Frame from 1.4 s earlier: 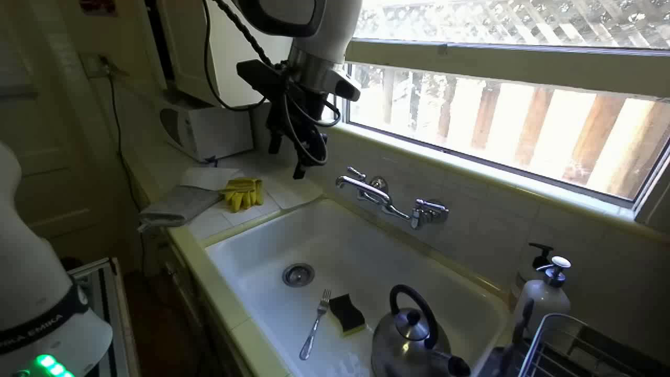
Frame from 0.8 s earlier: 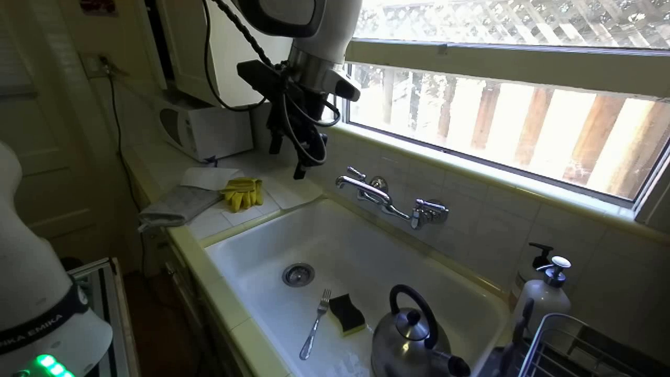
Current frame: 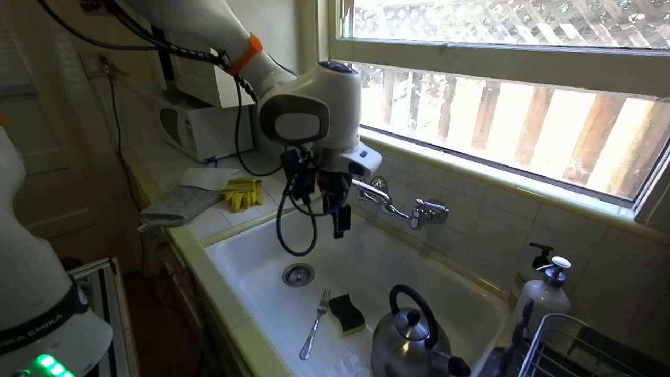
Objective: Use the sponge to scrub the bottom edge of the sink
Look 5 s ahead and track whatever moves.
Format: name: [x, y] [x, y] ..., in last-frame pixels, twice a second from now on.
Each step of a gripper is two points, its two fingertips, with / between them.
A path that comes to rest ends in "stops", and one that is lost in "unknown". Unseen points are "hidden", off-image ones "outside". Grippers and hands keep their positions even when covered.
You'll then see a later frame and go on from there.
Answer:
yellow sponge with dark scouring pad: [347, 314] [347, 314] [347, 314] [347, 314] [347, 314] [347, 314] [347, 309] [350, 297] [352, 285] [337, 281] [312, 291]
gripper: [339, 238]/[327, 214] [344, 282]/[338, 254] [345, 280]/[338, 252] [345, 287]/[341, 261] [353, 304]/[348, 279] [354, 319]/[349, 293] [358, 324]/[354, 303] [362, 316]/[361, 310] [366, 291]/[364, 288] [350, 280]/[347, 277] [325, 282]/[321, 280]

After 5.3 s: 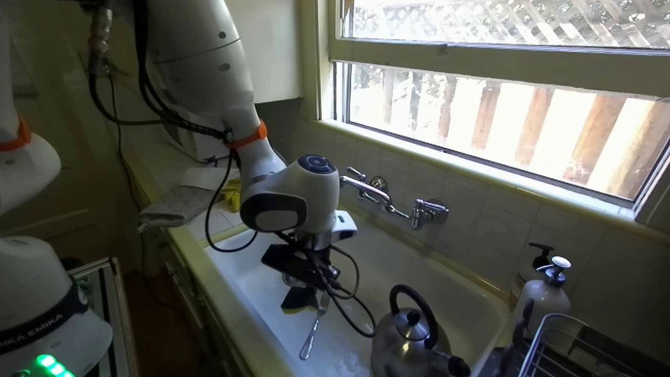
yellow sponge with dark scouring pad: [300, 299] [282, 309] [264, 318] [252, 309] [241, 294] [240, 285] [241, 278] [233, 280] [231, 285] [238, 289] [237, 286]
gripper: [314, 290]/[310, 288] [296, 304]/[291, 302] [276, 308]/[271, 307] [266, 295]/[261, 294] [254, 283]/[249, 281] [253, 269]/[248, 267] [255, 267]/[250, 266] [246, 270]/[241, 269] [245, 274]/[241, 273] [252, 284]/[247, 282] [249, 279]/[244, 278]

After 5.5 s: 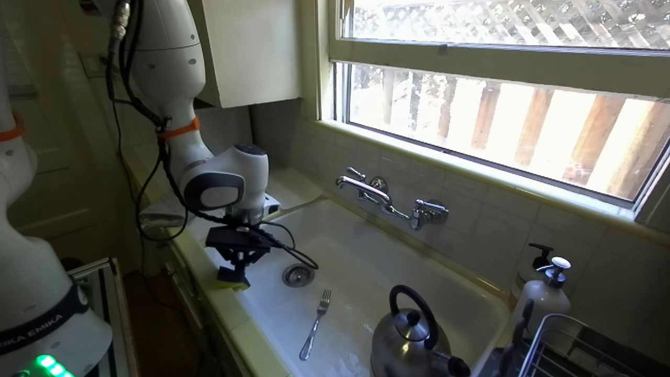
yellow sponge with dark scouring pad: [231, 280] [228, 276] [225, 272] [225, 287] [231, 304] [240, 321] [243, 339] [245, 357] [242, 355] [239, 327] [233, 307]
gripper: [243, 271]/[238, 271] [237, 264]/[232, 264] [236, 266]/[231, 265] [238, 279]/[233, 278] [249, 297]/[244, 295] [255, 312]/[250, 310] [262, 326]/[257, 324] [265, 347]/[260, 344] [263, 351]/[258, 347] [258, 320]/[253, 317] [246, 296]/[241, 294]

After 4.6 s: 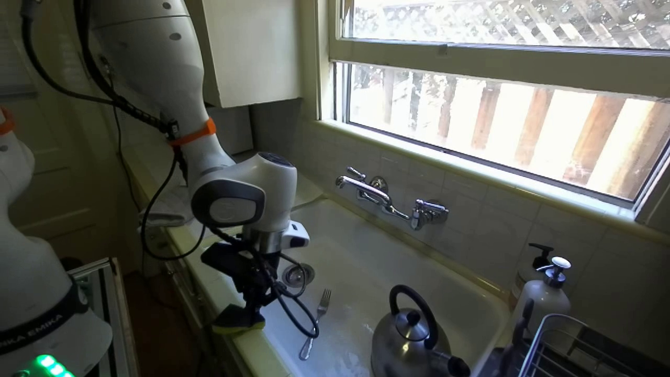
yellow sponge with dark scouring pad: [239, 320] [232, 304] [223, 290] [219, 279] [215, 267] [221, 279] [229, 294] [243, 319] [256, 343] [272, 365] [283, 373]
gripper: [255, 313]/[250, 310] [244, 293]/[239, 292] [236, 281]/[231, 280] [228, 270]/[223, 269] [223, 260]/[218, 259] [225, 266]/[221, 265] [240, 288]/[235, 286] [253, 309]/[248, 307] [269, 334]/[264, 332] [286, 357]/[280, 354] [302, 376]/[296, 373]

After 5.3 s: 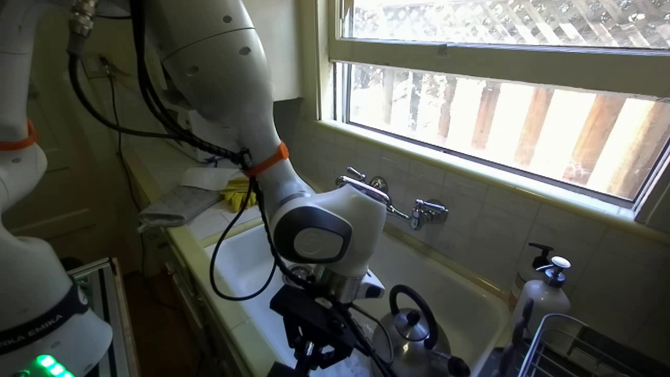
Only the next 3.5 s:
yellow sponge with dark scouring pad: [290, 375] [267, 342] [256, 316] [281, 303] [300, 298] [313, 297] [329, 325] [331, 330]
gripper: [305, 376]/[299, 372] [281, 335]/[276, 332] [271, 311]/[266, 308] [296, 298]/[292, 295] [323, 289]/[319, 286] [331, 285]/[324, 279] [333, 282]/[315, 265] [327, 284]/[307, 263]

